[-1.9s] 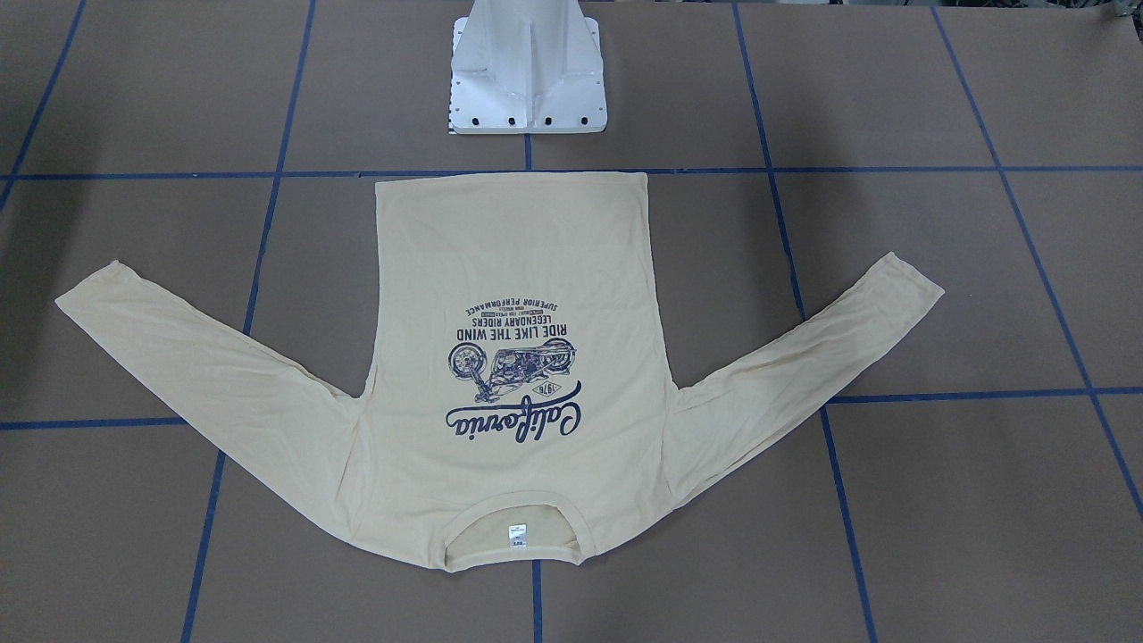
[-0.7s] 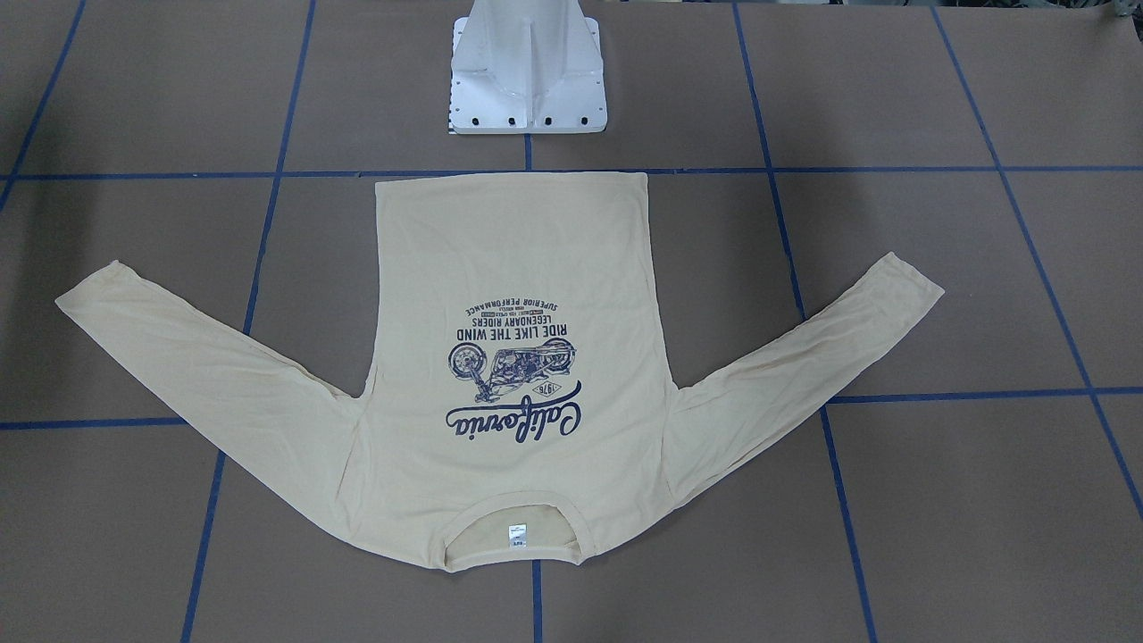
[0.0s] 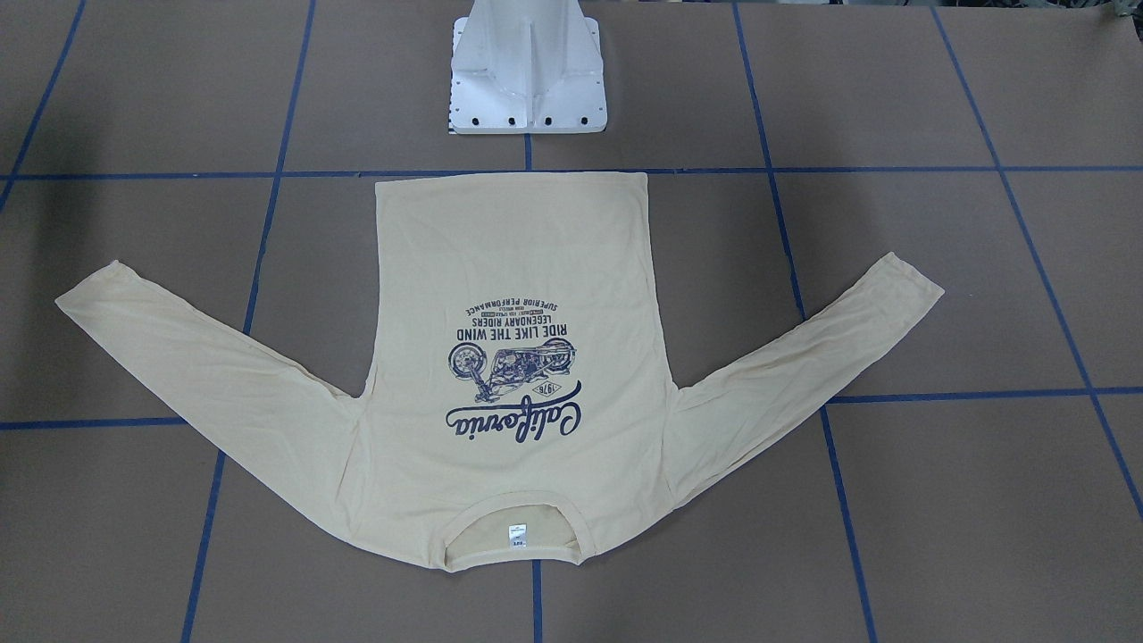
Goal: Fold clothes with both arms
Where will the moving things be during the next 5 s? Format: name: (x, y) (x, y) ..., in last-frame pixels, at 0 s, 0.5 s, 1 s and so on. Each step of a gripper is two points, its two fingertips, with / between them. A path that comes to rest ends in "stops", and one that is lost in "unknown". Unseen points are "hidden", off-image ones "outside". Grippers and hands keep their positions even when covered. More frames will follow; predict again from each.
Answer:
robot's right gripper: outside outside (23, 284)/outside (84, 307)/(25, 313) (89, 304)/(39, 307) (95, 304)/(49, 306) (95, 306)/(52, 308) (90, 308)/(57, 309) (80, 310)/(74, 311) (94, 310)/(93, 310) (122, 358)/(121, 358)

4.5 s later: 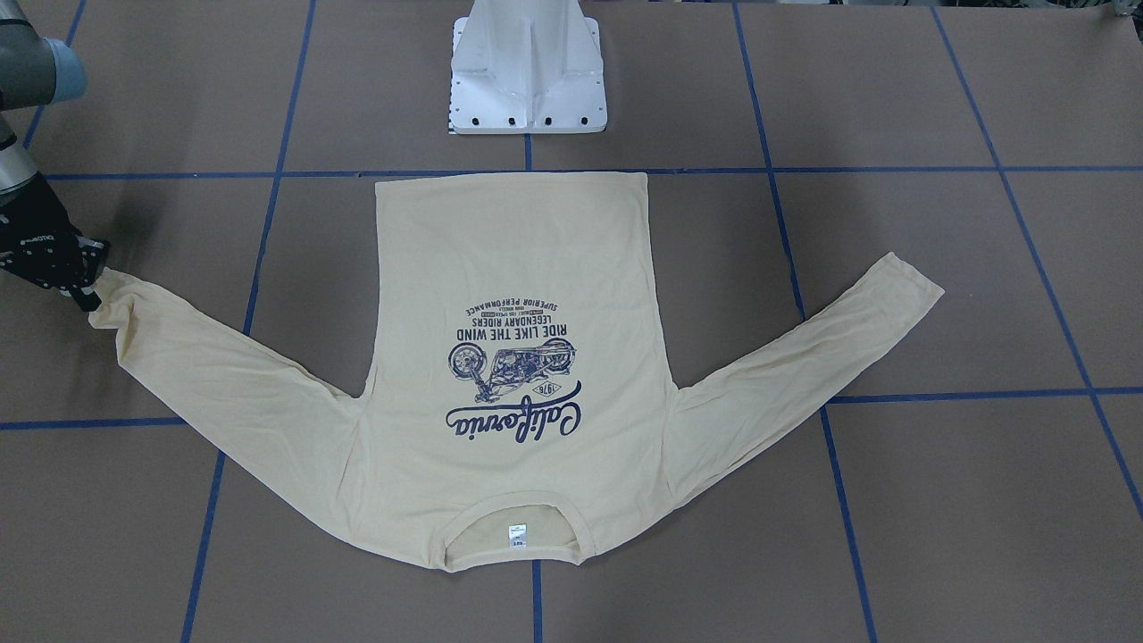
cream long-sleeve printed shirt: (513, 375) (524, 376) (536, 376) (547, 377) (553, 377) stops
robot's left gripper: outside outside outside outside outside outside outside outside outside/(1119, 235) (1062, 307)/(987, 283) (1030, 323)/(964, 304)
robot's right gripper: (94, 309)/(93, 310) (120, 356)/(120, 357) (210, 413)/(209, 413) (421, 461)/(420, 461) (599, 466)/(598, 466) (685, 419)/(684, 419) (734, 390)/(710, 388) (769, 384)/(690, 376) (621, 404)/(528, 400) (317, 349)/(215, 363) (83, 277)/outside

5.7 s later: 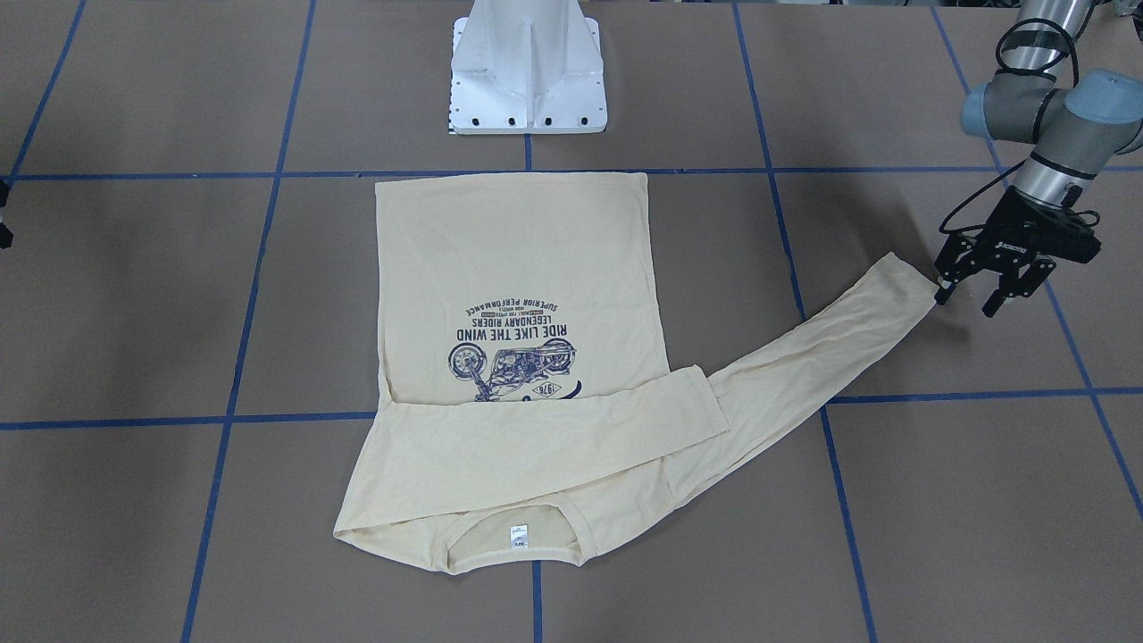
cream long-sleeve printed shirt: (559, 377) (559, 377) (559, 377) (559, 377) (559, 377) (559, 377) (558, 377) (557, 377) (548, 378) (537, 379) (526, 379)
robot's left gripper: (986, 314)/(938, 301) (962, 311)/(931, 302) (958, 303)/(927, 295) (946, 299)/(917, 290) (942, 297)/(915, 289) (940, 291)/(922, 286) (932, 277)/(932, 277) (917, 269)/(917, 268) (844, 265)/(844, 265) (697, 262)/(697, 262) (507, 328)/(507, 328)

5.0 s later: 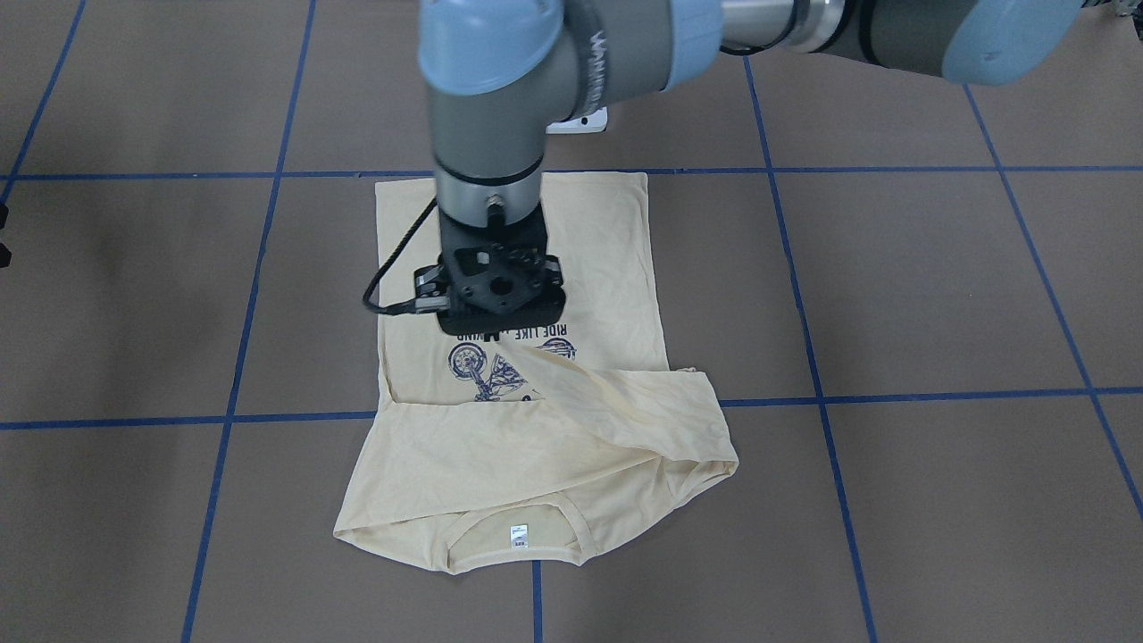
robot's left gripper: (497, 334)/(496, 334) (435, 399)/(432, 400) (398, 398)/(365, 411) (461, 359)/(383, 367) (625, 288)/(557, 277) (716, 241)/(654, 227) (712, 212)/(657, 200) (673, 179)/(622, 171) (656, 173)/(624, 169) stops
robot's right gripper: (5, 264)/outside (5, 266)/outside (5, 265)/outside (42, 266)/outside (196, 247)/(120, 265) (322, 203)/(253, 211) (383, 176)/(318, 179) (393, 171)/(329, 174) stops

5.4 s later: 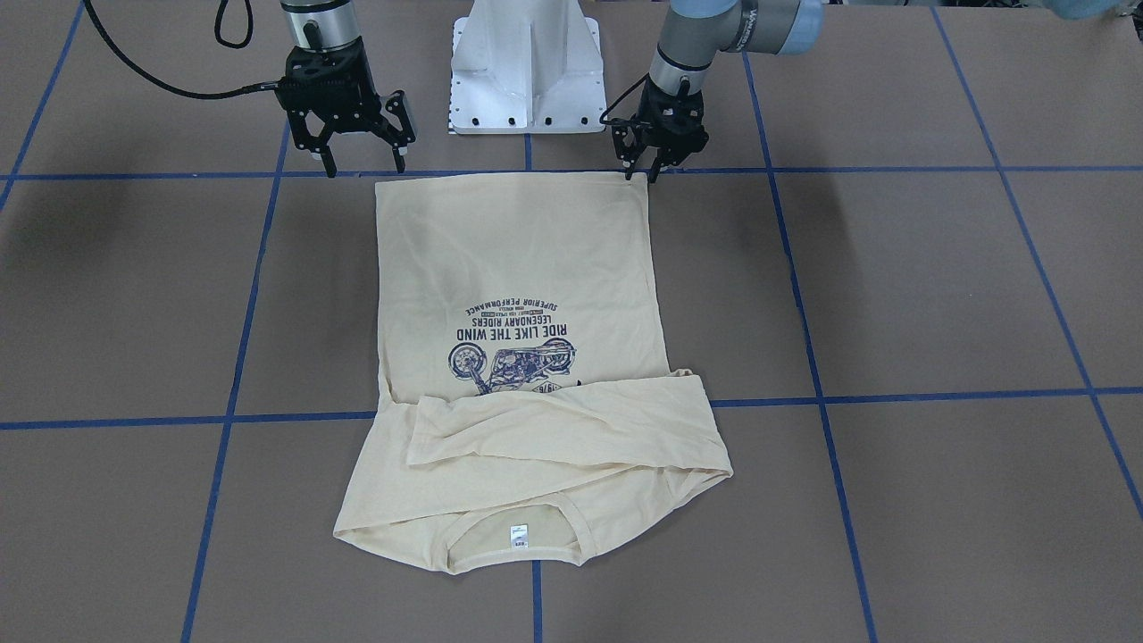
robot's right gripper: (400, 172)/(337, 176) (401, 172)/(338, 176) (400, 173)/(337, 177) (395, 185)/(332, 188) (379, 192)/(319, 195) (385, 189)/(334, 192) (399, 188)/(363, 190) (402, 190)/(368, 191) (399, 190)/(373, 191) (398, 190)/(375, 191) (393, 190)/(388, 190)

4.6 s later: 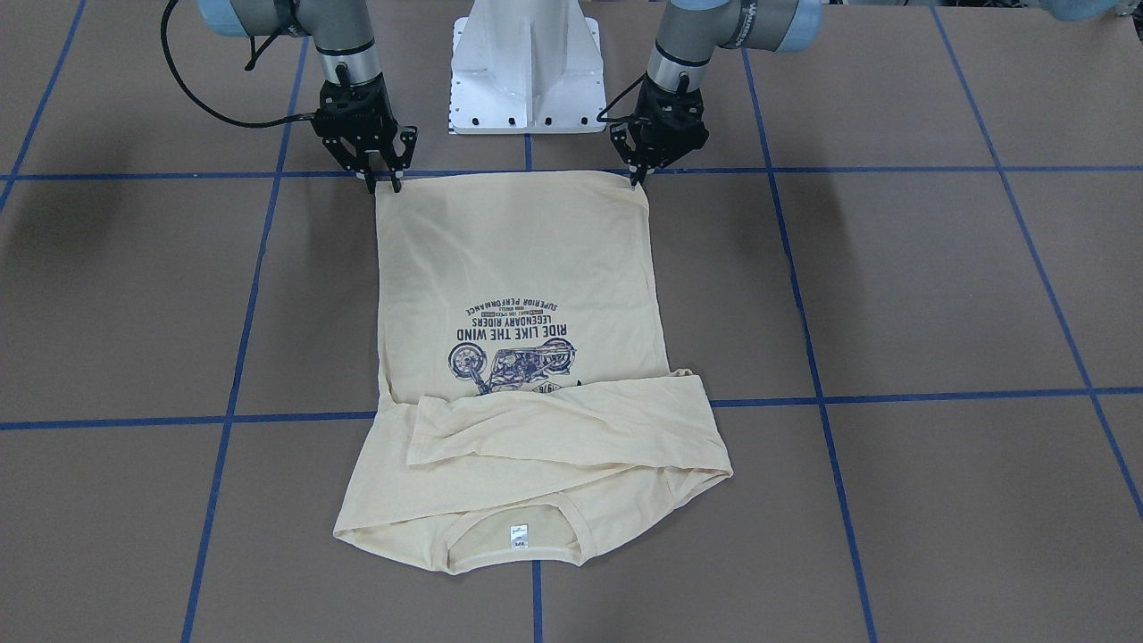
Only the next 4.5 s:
cream long-sleeve printed shirt: (523, 379) (523, 379) (523, 370) (525, 282) (527, 217) (529, 247) (531, 278) (532, 296) stops
robot's left gripper: (636, 184)/(635, 184) (636, 184)/(635, 184) (633, 171)/(632, 171) (639, 74)/(638, 74) (628, 5)/(627, 5) (633, 111)/(632, 111) (664, 183)/(663, 183) (679, 227)/(678, 227) (671, 311)/(670, 311) (678, 325)/(670, 325)
robot's right gripper: (397, 190)/(376, 191) (393, 189)/(391, 190) (399, 179)/(398, 179) (399, 100)/(398, 100) (403, 8)/(402, 9) (418, 113)/(417, 114) (401, 199)/(399, 199) (376, 259)/(374, 259) (391, 326)/(389, 326) (390, 357)/(384, 357)

